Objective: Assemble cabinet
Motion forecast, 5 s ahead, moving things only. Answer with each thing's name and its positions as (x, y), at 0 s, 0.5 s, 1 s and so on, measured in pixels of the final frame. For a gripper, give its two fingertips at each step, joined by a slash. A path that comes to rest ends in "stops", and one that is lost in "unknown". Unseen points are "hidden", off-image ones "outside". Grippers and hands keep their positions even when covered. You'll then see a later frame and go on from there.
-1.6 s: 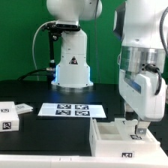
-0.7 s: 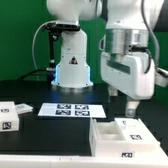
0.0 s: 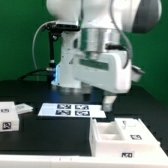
white rectangular cabinet top block: (5, 116) (5, 116) (5, 116) (5, 116) (5, 116) (5, 116) (5, 116) (8, 116) (19, 116) (19, 120) (19, 125)
gripper: (91, 101)/(108, 109) (57, 98)/(81, 103) (46, 99)/(72, 104) (24, 101)/(54, 104) (4, 103)/(37, 102) outside/(23, 102) outside/(19, 116) outside/(15, 117) (7, 118)/(29, 117) (7, 124)/(29, 123) (6, 109)/(36, 105)

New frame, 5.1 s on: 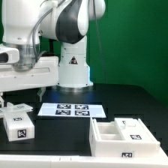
white cabinet door with handle: (11, 110) (11, 110) (11, 110) (11, 110) (10, 110) (14, 108) (47, 107) (63, 106) (87, 105) (103, 104) (107, 104)
gripper: (6, 107)/(35, 102) outside/(27, 100) outside/(24, 99) outside/(18, 102) (4, 105)/(9, 104) (15, 100)/(17, 100) (47, 99)/(49, 99) (60, 98)/(61, 99) (90, 97)/(90, 98) (103, 96)/(103, 97) (109, 95)/(110, 96)

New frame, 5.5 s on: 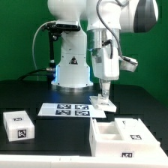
white cabinet door with handle: (103, 104) (102, 100) (100, 98) (99, 98) (99, 98) (97, 100) (93, 111) (90, 118) (92, 106) (99, 105) (101, 107)
gripper: (105, 95)/(105, 95) (103, 95)/(103, 95) (102, 89)/(102, 89) (99, 92)/(99, 92) (98, 91)/(99, 91) (98, 91)/(99, 91) (90, 114)/(91, 115) (93, 112)/(94, 112) (93, 97)/(93, 98) (97, 96)/(98, 97) (101, 99)/(102, 99)

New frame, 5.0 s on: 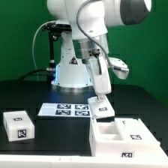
white cabinet door with handle: (101, 107) (100, 108) (98, 109) (97, 110) (96, 110) (96, 109) (97, 113) (98, 117) (101, 122) (104, 127) (106, 129)
white cabinet body: (123, 139) (121, 139) (120, 139) (119, 138) stops
gripper: (101, 99)/(102, 99) (101, 100)/(102, 101) (98, 101)/(99, 102) (97, 101)/(97, 102) (96, 101)/(97, 102) (96, 100)/(97, 101) (97, 106)/(98, 107) (100, 112)/(101, 113) (101, 113)/(101, 114) (106, 119)/(106, 120) (108, 121)/(108, 122)

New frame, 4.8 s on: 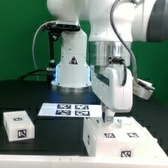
gripper: (107, 121)/(108, 122) (107, 121)/(108, 123) (104, 118)/(111, 126) (103, 117)/(113, 128) (103, 117)/(113, 128) (102, 111)/(113, 120) (105, 105)/(119, 113) (105, 101)/(137, 105) (97, 104)/(130, 106) (96, 110)/(128, 111) (87, 111)/(118, 111)

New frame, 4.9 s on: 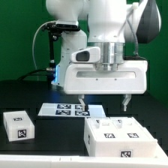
white cabinet door with handle: (106, 129) (105, 128) (104, 126) (98, 124) (97, 124) (97, 124) (95, 123) (91, 123) (88, 126) (87, 128) (87, 128)
white cabinet body: (119, 138) (119, 138) (116, 137) (109, 137) (108, 137) (108, 136) (105, 135) (101, 136) (100, 137) (102, 138) (102, 138)
gripper: (89, 111)/(121, 111) (80, 109)/(113, 111) (78, 117)/(110, 120) (87, 117)/(118, 120) (91, 115)/(124, 116) (92, 122)/(124, 124) (96, 123)/(128, 125) (89, 124)/(121, 126) (69, 122)/(101, 125) (69, 119)/(101, 123) (80, 125)/(112, 128)

